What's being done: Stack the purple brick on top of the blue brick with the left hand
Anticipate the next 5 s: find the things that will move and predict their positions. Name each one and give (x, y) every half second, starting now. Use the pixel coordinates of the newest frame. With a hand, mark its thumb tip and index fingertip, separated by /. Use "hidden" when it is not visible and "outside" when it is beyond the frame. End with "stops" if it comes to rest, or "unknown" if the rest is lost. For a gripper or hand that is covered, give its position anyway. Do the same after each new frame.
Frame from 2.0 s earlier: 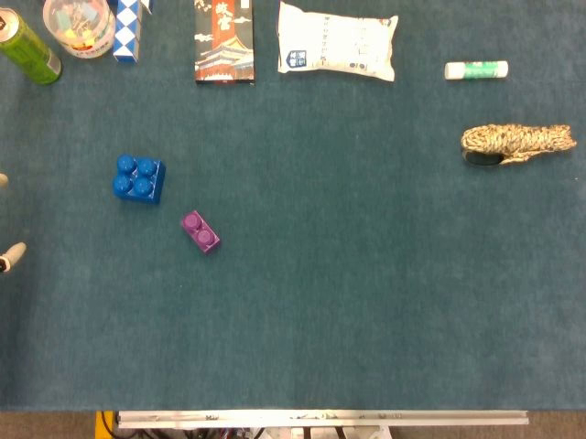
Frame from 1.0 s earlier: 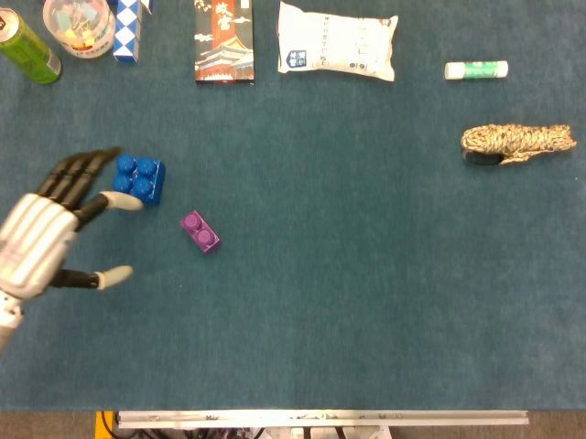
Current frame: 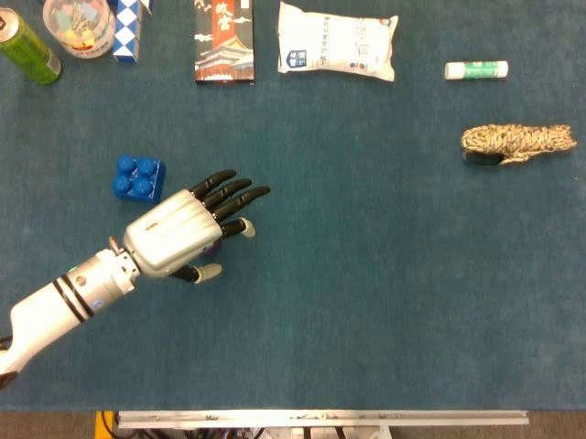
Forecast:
purple brick: (201, 231) (201, 231) (201, 231) (201, 231) (201, 231) (201, 231) (201, 231) (200, 232) (200, 234) (194, 224) (178, 208)
left robot hand: (219, 268)/(251, 234) (212, 258)/(243, 227) (210, 251)/(239, 222) (201, 251)/(228, 224) (196, 251)/(221, 225) (199, 250)/(222, 225) (198, 250)/(217, 226) (197, 249)/(214, 227) (197, 250)/(212, 228) (192, 239)/(207, 217) (176, 224)/(191, 198)

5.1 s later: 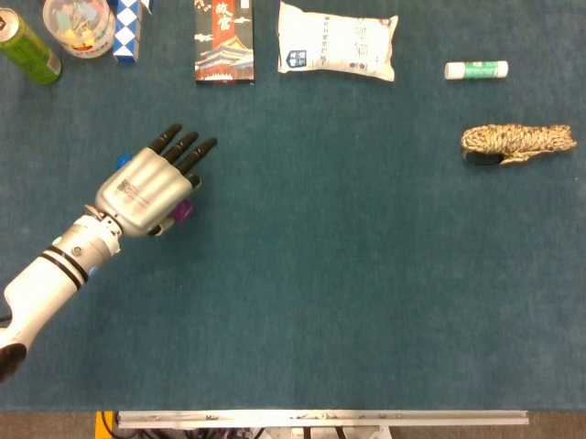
purple brick: (174, 205) (153, 191) (139, 183) (132, 181) (133, 183) (133, 184) (132, 184) (135, 182) stops
left robot hand: (172, 220)/(188, 194) (153, 206)/(165, 176) (142, 197)/(150, 166) (134, 196)/(142, 163) (135, 197)/(143, 164) (135, 198)/(142, 164) (135, 198)/(142, 164) (134, 197)/(144, 159) (131, 196)/(145, 152) (127, 196)/(142, 149) (130, 198)/(144, 146)

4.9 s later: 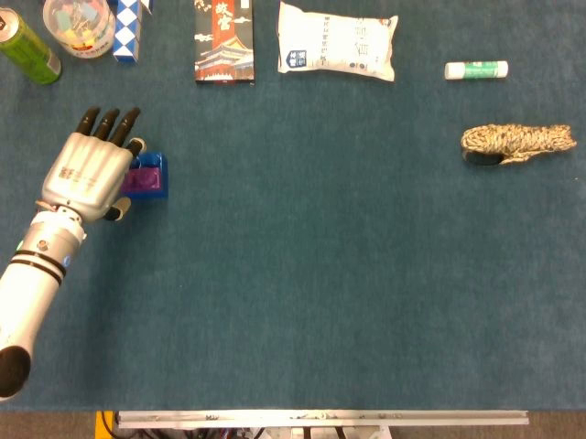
left robot hand: (127, 199)/(141, 150) (139, 190)/(156, 130) (174, 199)/(168, 108) (177, 186)/(162, 94) (160, 153)/(166, 112) (150, 143)/(164, 112) (186, 174)/(172, 105) (185, 178)/(168, 122) (195, 176)/(171, 101) (201, 180)/(173, 94) (203, 185)/(177, 99)

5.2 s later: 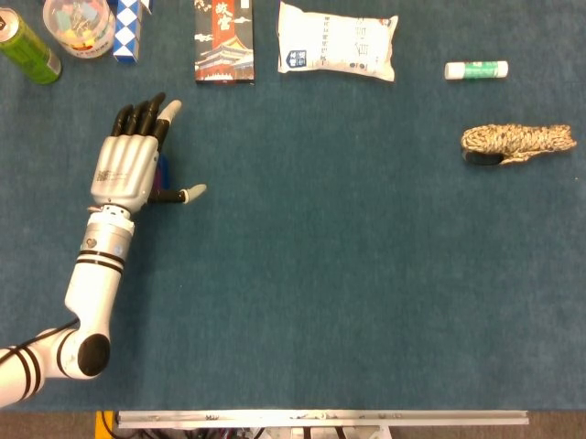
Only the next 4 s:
left robot hand: (204, 187)/(179, 102) (205, 193)/(183, 109) (207, 195)/(187, 112) (208, 196)/(187, 113) (209, 196)/(189, 114) (202, 196)/(183, 110) (156, 203)/(140, 108) (91, 236)/(78, 134) (21, 219)/(38, 171)

